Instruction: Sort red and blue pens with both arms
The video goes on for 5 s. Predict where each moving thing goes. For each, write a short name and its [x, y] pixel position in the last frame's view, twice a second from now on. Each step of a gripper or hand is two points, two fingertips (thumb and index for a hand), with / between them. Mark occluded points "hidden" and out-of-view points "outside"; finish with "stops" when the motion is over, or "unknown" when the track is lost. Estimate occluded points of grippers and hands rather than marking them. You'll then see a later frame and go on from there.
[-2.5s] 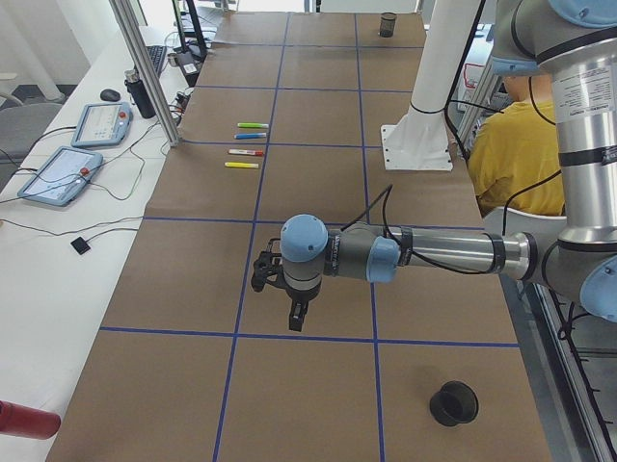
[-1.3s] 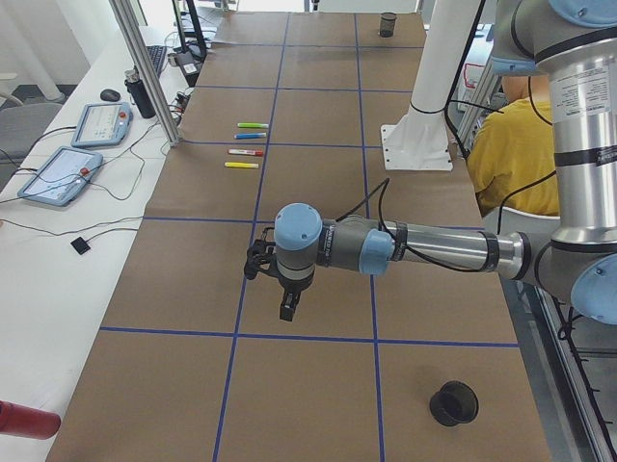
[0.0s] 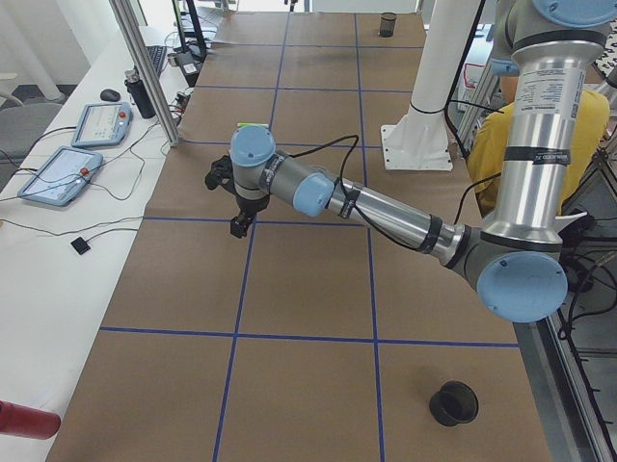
robot's left gripper: [243, 236]/[262, 210] [249, 190]/[263, 167] [254, 161]/[265, 140] [253, 157]/[263, 139] [248, 154]/[256, 138] [250, 157]/[258, 143] [260, 152]/[264, 142] [254, 151]/[259, 141] [251, 153]/[256, 144] [254, 157]/[259, 148] [257, 157]/[261, 149]
robot's right gripper: [294, 18]/[288, 12] [288, 33]/[282, 27] [283, 46]/[279, 39] [284, 48]/[279, 41] stops

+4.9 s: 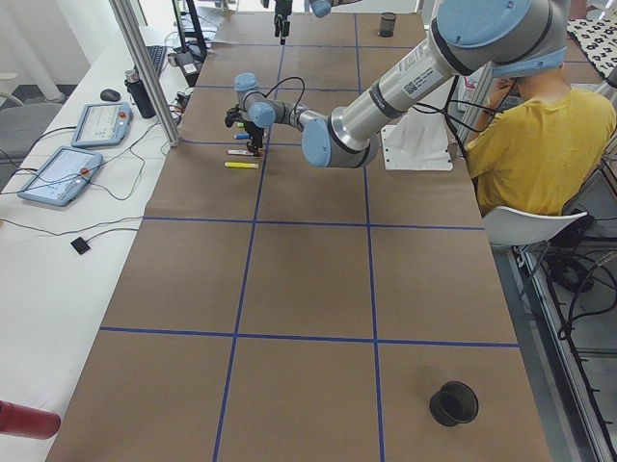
red and white marker pen: [246, 152] [246, 152] [246, 147] [247, 139] [251, 136] [262, 144] [275, 161] [279, 194] [282, 228] [299, 268] [341, 316]
hand on the left: [512, 85]/[510, 77] outside outside [487, 121]/[480, 123] [486, 121]/[478, 124] outside outside outside outside outside outside
robot's left gripper: [257, 157]/[261, 149] [258, 159]/[261, 152] [260, 158]/[262, 153] [260, 150]/[262, 147] [266, 141]/[267, 137] [279, 153]/[281, 150] [295, 172]/[297, 168] [296, 202]/[299, 197] [308, 258]/[310, 251] [331, 309]/[332, 302] [372, 315]/[369, 307]

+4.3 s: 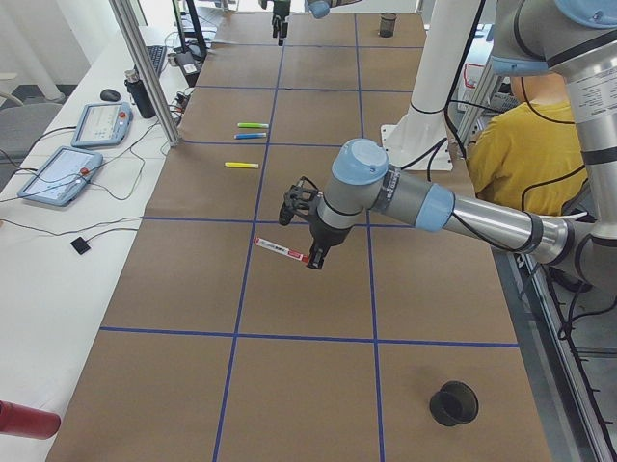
red and white marker pen: [284, 251] [326, 299] [370, 336] [416, 349] [442, 360] [457, 369] [461, 380] [460, 392] [457, 395] [453, 396] [451, 397]
robot's left gripper: [320, 297]/[322, 291] [358, 315]/[356, 307] [404, 329]/[399, 321] [446, 328]/[438, 322] [463, 321]/[456, 318] [468, 334]/[460, 333] [468, 350]/[461, 350] [467, 366]/[460, 366] [474, 370]/[451, 370] [476, 381]/[439, 378] [459, 403]/[421, 385]

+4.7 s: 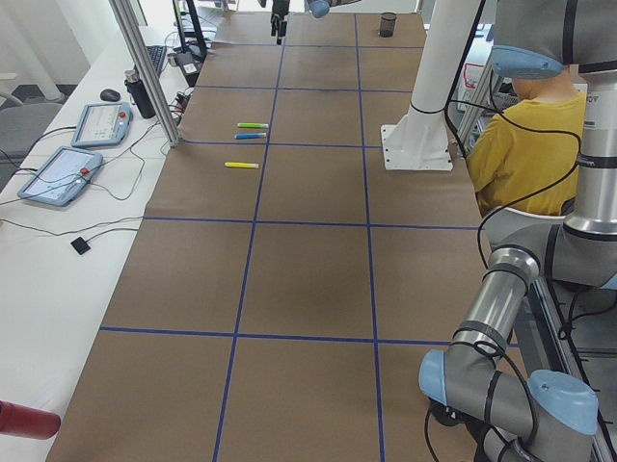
robot's left gripper: [469, 390]/[431, 381] [443, 414]/[406, 385] [380, 412]/[358, 368] [317, 366]/[318, 326] [286, 331]/[295, 296] [280, 324]/[291, 290] stops
robot's right gripper: [281, 51]/[276, 43] [281, 51]/[276, 44] [281, 52]/[276, 44] [281, 52]/[276, 45] [279, 61]/[276, 54] [273, 84]/[273, 75] [262, 116]/[264, 105] [263, 134]/[264, 121] [265, 141]/[266, 129] [266, 144]/[266, 137] [266, 144]/[266, 138]

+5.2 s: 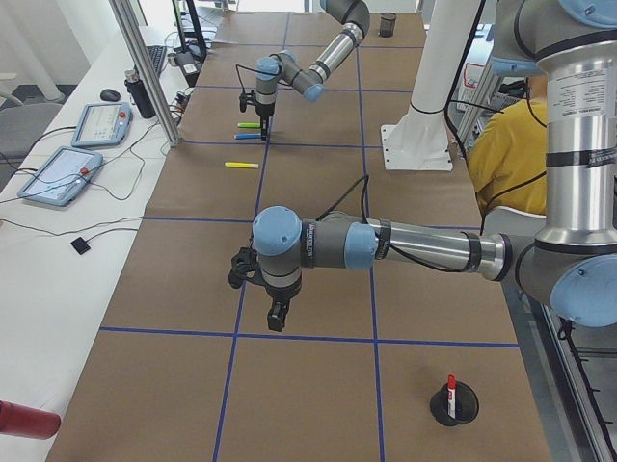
blue marker pen: [251, 136] [248, 134] [246, 132] [242, 119] [241, 88] [249, 52] [271, 32] [293, 12] [305, 2] hidden hidden
robot's left gripper: [280, 325]/[291, 291] [280, 324]/[291, 291] [280, 324]/[291, 290] [280, 325]/[291, 291] [283, 329]/[293, 295] [286, 336]/[295, 301] [286, 336]/[295, 302] [285, 335]/[294, 300] [284, 334]/[293, 300] stops
robot's right gripper: [266, 144]/[266, 139] [266, 142]/[266, 140] [263, 140]/[263, 138] [258, 123]/[258, 120] [254, 92]/[254, 90] [264, 60]/[265, 59] [285, 39]/[286, 38] [305, 19]/[306, 17] [333, 8]/[332, 6] [359, 6]/[360, 5] [376, 4]/[377, 4]

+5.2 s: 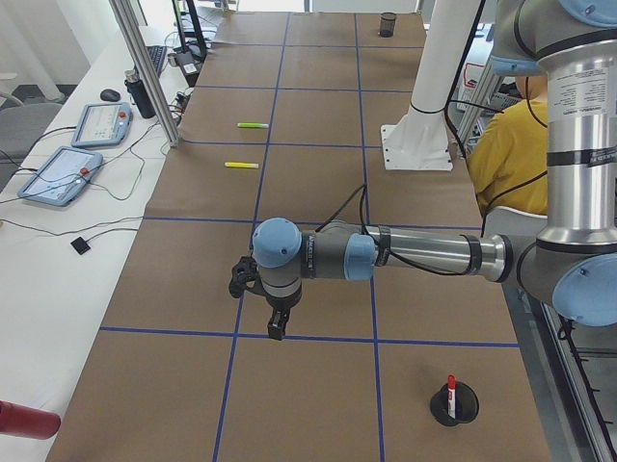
blue marker pen: hidden [383, 1] [385, 4] [387, 7] [390, 11] [389, 19] stops
robot's left gripper: [280, 332]/[291, 298] [279, 331]/[290, 298] [276, 330]/[288, 297] [276, 330]/[289, 297] [278, 332]/[291, 298] [281, 334]/[295, 301] [282, 335]/[296, 302] [286, 338]/[299, 305] stops
robot's right gripper: [380, 4]/[381, 4] [390, 7]/[392, 7] [395, 11]/[398, 11] [399, 12]/[402, 12] [398, 16]/[401, 17] [397, 18]/[402, 18] [392, 11]/[403, 13] [380, 4]/[387, 4] [359, 1]/outside [336, 5]/[337, 1] [310, 15]/[310, 8]

